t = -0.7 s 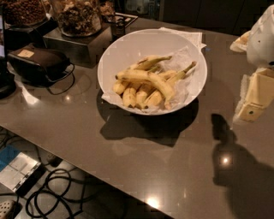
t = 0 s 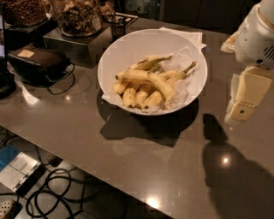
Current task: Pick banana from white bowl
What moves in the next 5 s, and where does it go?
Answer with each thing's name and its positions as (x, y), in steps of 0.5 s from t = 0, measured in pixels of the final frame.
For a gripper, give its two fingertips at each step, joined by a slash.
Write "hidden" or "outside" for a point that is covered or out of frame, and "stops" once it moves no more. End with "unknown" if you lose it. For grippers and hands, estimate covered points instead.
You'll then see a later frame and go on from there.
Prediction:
robot gripper: (229, 123)/(223, 50) (212, 121)/(207, 50) (195, 120)/(191, 50) (184, 103)/(180, 40) (173, 88)/(171, 31) (170, 88)/(170, 40) (166, 88)/(170, 49) (161, 87)/(165, 56) (156, 89)/(162, 63) (152, 91)/(159, 67) (149, 92)/(156, 69)

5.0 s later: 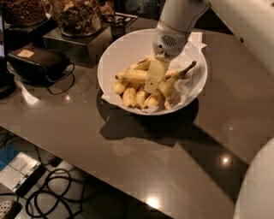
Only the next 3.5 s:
yellow banana: (150, 81) (150, 81) (150, 82) (150, 82) (149, 80) (137, 77) (116, 77) (101, 78)
robot gripper: (149, 92)/(156, 69) (150, 90)/(156, 72) (151, 88)/(155, 76) (151, 87)/(155, 76) (150, 84)/(153, 73) (139, 81)/(142, 70) (117, 81)/(120, 69) (102, 82)/(105, 70)

